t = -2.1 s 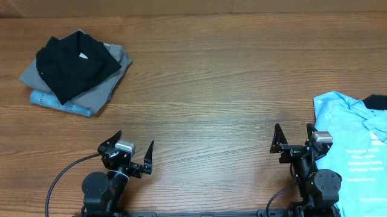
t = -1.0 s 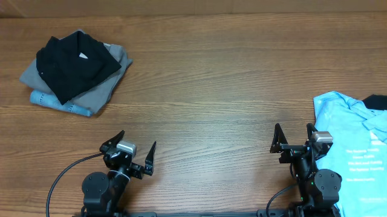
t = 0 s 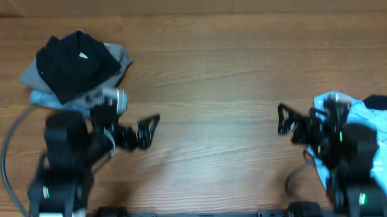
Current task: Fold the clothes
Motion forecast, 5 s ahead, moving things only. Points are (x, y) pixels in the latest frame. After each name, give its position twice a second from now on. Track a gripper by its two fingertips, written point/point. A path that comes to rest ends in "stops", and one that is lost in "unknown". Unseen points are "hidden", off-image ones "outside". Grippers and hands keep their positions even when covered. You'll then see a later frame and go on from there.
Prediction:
light blue t-shirt: (362, 154) (362, 154) (362, 154) (362, 154) (359, 145) (356, 126) (352, 106) (352, 84) (292, 101) (269, 124) (269, 124)
black garment: (358, 140) hidden hidden hidden hidden hidden (347, 137) (340, 134) stops
robot's left gripper: (129, 105)/(161, 114) (159, 93)/(187, 102) (164, 94)/(191, 104) (164, 92)/(191, 103) (164, 91)/(191, 102) (164, 91)/(191, 102) (164, 92)/(191, 103) (164, 92)/(191, 103) (153, 91)/(182, 100) (135, 72)/(168, 81) (185, 98)/(209, 105)
robot's right gripper: (280, 103)/(310, 107) (296, 83)/(321, 101) (323, 95)/(338, 117) (323, 98)/(335, 114) (324, 81)/(324, 81) (319, 52)/(319, 52) (336, 15)/(336, 15) outside (239, 13)/(239, 13) (248, 15)/(263, 20) (319, 21)/(336, 34)

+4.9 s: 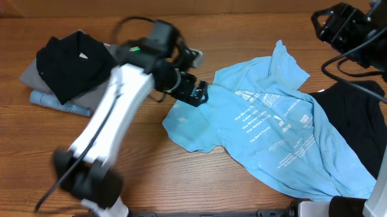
light blue t-shirt: (269, 124) (269, 124) (235, 124) (222, 125) stops
black garment: (342, 133) (342, 133) (331, 131) (325, 133) (337, 138) (360, 153) (360, 153) (360, 153) (363, 152) stops
robot's left gripper: (182, 92)/(208, 100) (191, 117)/(191, 117) (132, 124)/(132, 124) (126, 100)/(128, 100) (139, 94)/(144, 93) (140, 96)/(148, 95) (138, 95)/(150, 94) (137, 95)/(151, 94) (139, 95)/(154, 94) stops
robot's right gripper: (315, 19)/(331, 30) (324, 26)/(343, 41) (325, 46)/(345, 61) (308, 95)/(310, 97) (342, 116)/(342, 116) outside (347, 114)/(347, 115) (338, 143)/(338, 143) (386, 123)/(386, 123) (370, 124)/(370, 124) (375, 123)/(375, 125)

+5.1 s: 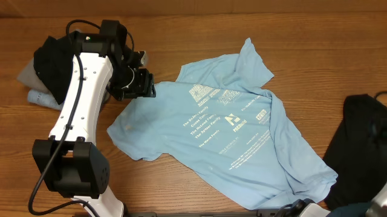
light blue t-shirt: (224, 125) (224, 125) (224, 125) (224, 125) (224, 125) (224, 125) (215, 122) (202, 119) stops
black garment: (364, 152) (366, 152) (371, 153) (375, 154) stops
robot's left gripper: (138, 97)/(156, 95) (137, 100)/(156, 98) (137, 101)/(156, 100) (137, 101)/(157, 100) (166, 72)/(176, 74) (188, 72)/(188, 72) (181, 67)/(181, 67) (128, 64)/(128, 64) (145, 50)/(149, 50) (181, 71)/(185, 72) (177, 71)/(183, 74)
robot's right gripper: (368, 131)/(369, 135) (337, 173)/(337, 174) (376, 168)/(376, 169) outside (306, 84)/(311, 92) (293, 93)/(299, 101) (294, 96)/(300, 104) (274, 102)/(285, 108) (274, 130)/(285, 135) (276, 153)/(286, 157) (278, 156)/(285, 160)

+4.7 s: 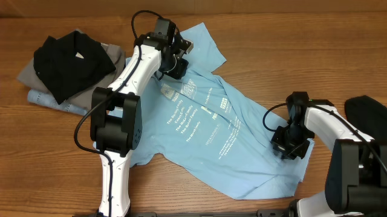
light blue t-shirt: (200, 119) (200, 119) (200, 119) (200, 119) (201, 119) (210, 118) (213, 116) (213, 115) (213, 115) (206, 110) (204, 105)
robot's left gripper: (178, 71)/(184, 74) (176, 71)/(184, 74) (172, 70)/(181, 74) (171, 70)/(182, 74) (171, 70)/(182, 74) (171, 70)/(182, 74) (170, 71)/(183, 76) (180, 52)/(181, 52) (183, 53)/(184, 53) (139, 43)/(140, 42) (138, 22)/(147, 23)
robot's right gripper: (276, 155)/(283, 158) (279, 148)/(288, 152) (286, 149)/(297, 156) (285, 159)/(292, 164) (284, 158)/(289, 161) (294, 141)/(294, 141) (354, 75)/(370, 99) (308, 99)/(315, 107) (283, 101)/(290, 106) (273, 113)/(280, 118) (283, 108)/(283, 108)

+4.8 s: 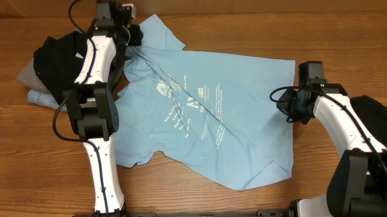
light blue t-shirt: (200, 106) (211, 104) (223, 102) (226, 101) (219, 106) (208, 113) (197, 118) stops
robot's left gripper: (137, 33)/(143, 33) (124, 8)/(138, 11) (118, 60)/(134, 61) (141, 114)/(141, 114) (135, 140)/(135, 140) (111, 165)/(112, 165) (109, 141)/(113, 138) (128, 123)/(136, 121) (139, 111)/(145, 111) (140, 112)/(146, 112) (144, 90)/(154, 92)
robot's right gripper: (284, 110)/(285, 110) (284, 103)/(284, 103) (317, 95)/(323, 103) (319, 73)/(326, 82) (303, 77)/(310, 85) (306, 84)/(315, 93) (299, 119)/(301, 121) (303, 138)/(305, 140) (299, 93)/(300, 94) (303, 95)/(303, 95) (302, 86)/(306, 91)

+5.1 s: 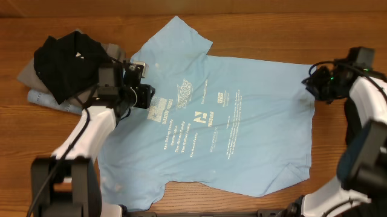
light blue t-shirt: (199, 119) (193, 117) (186, 113) (195, 115) (203, 116) (209, 117) (208, 117) (203, 117) (199, 118) stops
robot's left gripper: (146, 89)/(154, 90) (144, 84)/(145, 84) (119, 83)/(122, 83) (111, 67)/(128, 67) (107, 71)/(127, 72) (122, 88)/(139, 89) (135, 127)/(135, 127) (121, 131)/(122, 131) (122, 113)/(132, 110) (127, 102)/(139, 101) (122, 124)/(133, 122)
robot's right gripper: (303, 82)/(306, 87) (279, 84)/(282, 87) (267, 88)/(271, 91) (281, 115)/(281, 115) (314, 124)/(314, 124) (312, 113)/(316, 118) (304, 104)/(308, 110) (303, 105)/(308, 111) (302, 119)/(304, 121) (301, 122)/(301, 122) (301, 103)/(307, 112)

